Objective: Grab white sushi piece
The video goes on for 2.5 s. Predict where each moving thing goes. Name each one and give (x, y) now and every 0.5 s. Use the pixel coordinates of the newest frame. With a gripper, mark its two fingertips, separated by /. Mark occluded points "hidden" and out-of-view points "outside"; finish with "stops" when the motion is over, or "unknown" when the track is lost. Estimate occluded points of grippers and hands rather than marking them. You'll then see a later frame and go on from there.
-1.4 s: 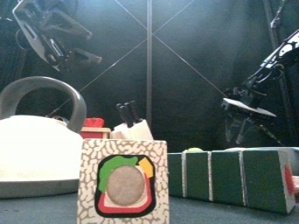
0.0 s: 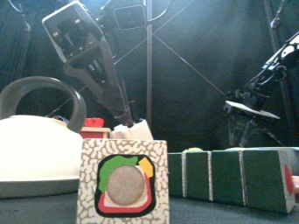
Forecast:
left gripper: (128, 126)/(131, 123) (110, 138)/(116, 136) (93, 151)/(100, 149) (93, 155)/(102, 153) (99, 156)/(108, 155) (107, 154)/(114, 153)

